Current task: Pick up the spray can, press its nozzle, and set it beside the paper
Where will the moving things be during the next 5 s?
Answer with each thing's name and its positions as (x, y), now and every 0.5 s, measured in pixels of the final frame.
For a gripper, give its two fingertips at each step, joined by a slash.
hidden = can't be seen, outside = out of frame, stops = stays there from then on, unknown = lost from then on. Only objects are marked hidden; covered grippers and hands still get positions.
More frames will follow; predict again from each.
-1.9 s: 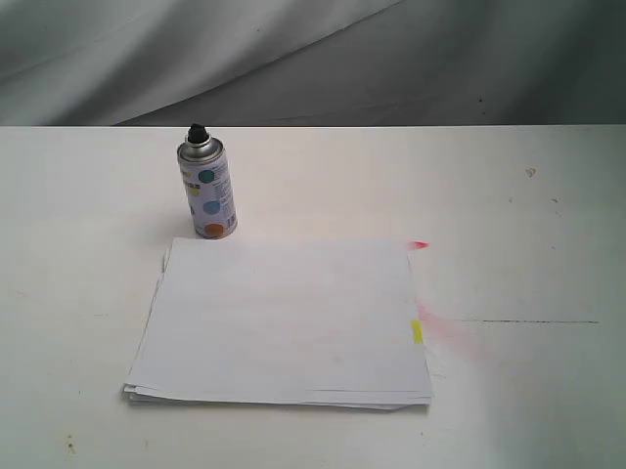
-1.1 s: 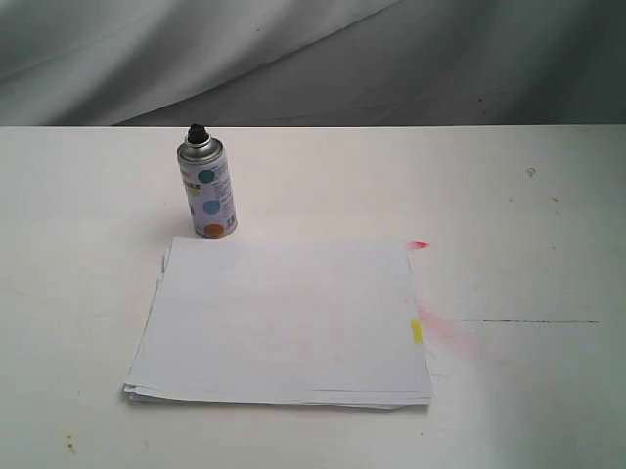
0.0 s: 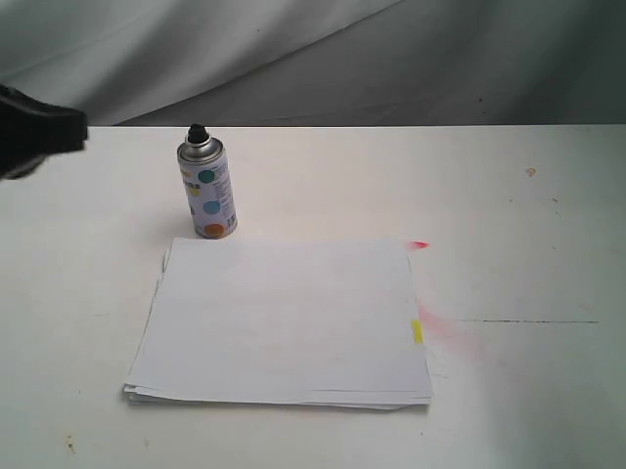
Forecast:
robot's left gripper: (90, 128)/(90, 128) (148, 231)/(148, 231) (184, 259)/(184, 259) (157, 238)/(215, 250) (157, 216)/(221, 229) (154, 207)/(225, 221) (156, 194)/(229, 207) (175, 198)/(244, 207) (182, 185)/(248, 189) (191, 189)/(254, 193) (200, 186)/(243, 188)

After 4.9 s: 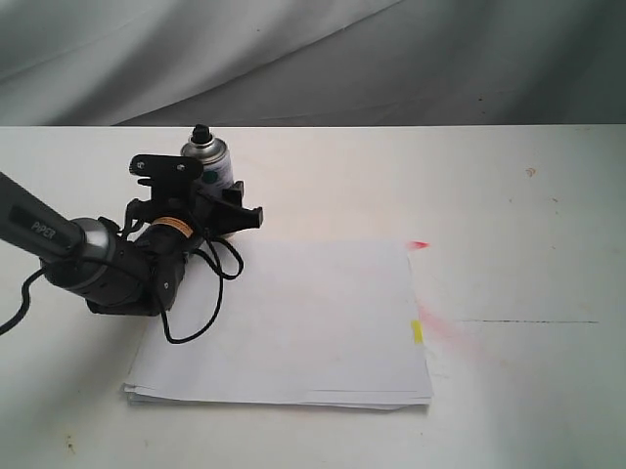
spray can with coloured dots: (210, 185) (216, 142) (206, 126) (222, 168) (234, 198) (212, 200) (183, 197) (164, 195) (145, 220) (136, 236) (136, 236)
robot's left gripper: (199, 185)/(243, 188) (203, 146)/(250, 157) (188, 112)/(243, 130) (221, 170)/(275, 198) (219, 187)/(261, 238) (184, 191)/(224, 237) (185, 202)/(221, 247) (148, 166)/(184, 217) (124, 201)/(154, 252) (122, 219)/(149, 270) (122, 219)/(149, 270)

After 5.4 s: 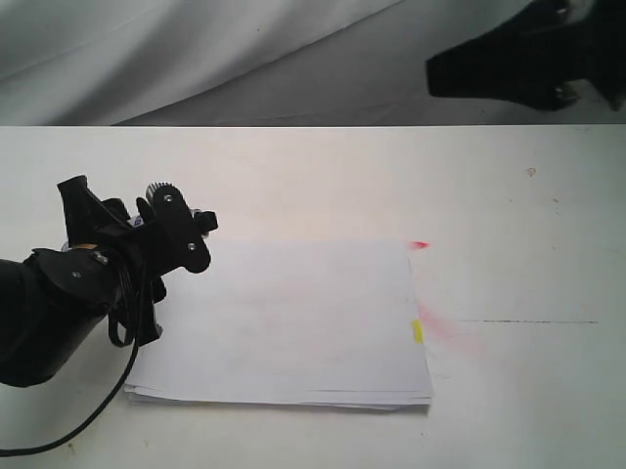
spray can with coloured dots: (136, 236) (136, 236) (138, 238) (144, 241) (156, 243) (175, 245) (175, 245) (176, 245) (172, 247) (165, 249) (163, 249)
robot's left gripper: (123, 218)/(149, 269) (123, 218)/(149, 269) (123, 218)/(149, 269) (136, 223)/(161, 275) (143, 220)/(164, 273) (170, 216)/(186, 270) (174, 218)/(189, 273) (174, 219)/(190, 273) (169, 223)/(187, 277) (164, 225)/(183, 279) (162, 226)/(182, 279)
robot's right gripper: outside (507, 209)/(507, 209) (461, 205)/(461, 205) (413, 209)/(413, 209) (415, 211)/(415, 211) (419, 209)/(419, 209) (426, 204)/(426, 204) (408, 207)/(408, 207) (398, 213)/(398, 213) (388, 211)/(388, 211) (379, 211)/(379, 211)

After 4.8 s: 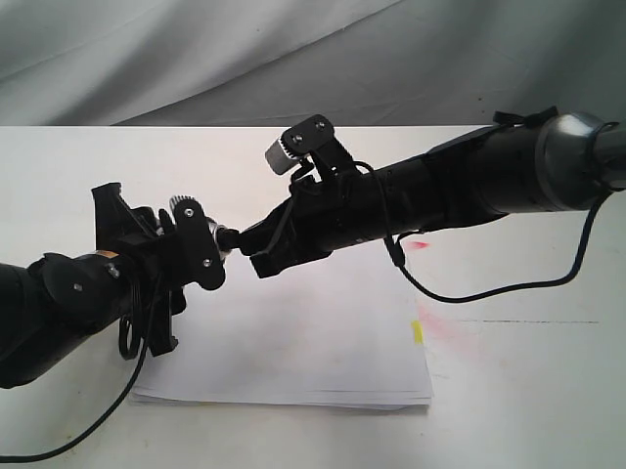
spray can with coloured dots: (163, 249) (161, 249) (165, 250) (170, 250) (176, 250) (173, 246) (91, 116) (59, 108) (85, 219) (101, 256) (100, 259)
robot's left gripper: (164, 225)/(183, 279) (162, 226)/(183, 279) (164, 226)/(184, 279) (178, 230)/(195, 284) (177, 231)/(196, 284) (172, 226)/(199, 277) (109, 111)/(178, 137) outside/(37, 97) (73, 208)/(127, 212) (87, 243)/(139, 247) (83, 243)/(135, 246)
robot's right gripper: (386, 210)/(386, 210) (380, 211)/(380, 211) (387, 210)/(387, 210) (416, 174)/(416, 174) (430, 196)/(430, 196) (470, 170)/(470, 170) outside outside outside stops

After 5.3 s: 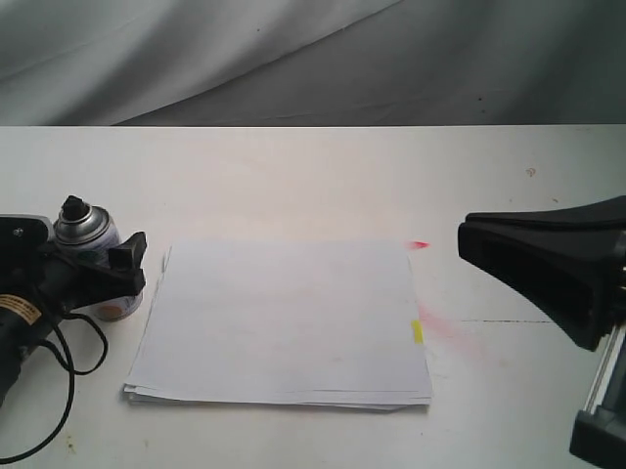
robot's left gripper: (68, 236)/(143, 238) (88, 198)/(165, 199) outside/(79, 108) outside outside outside outside stops

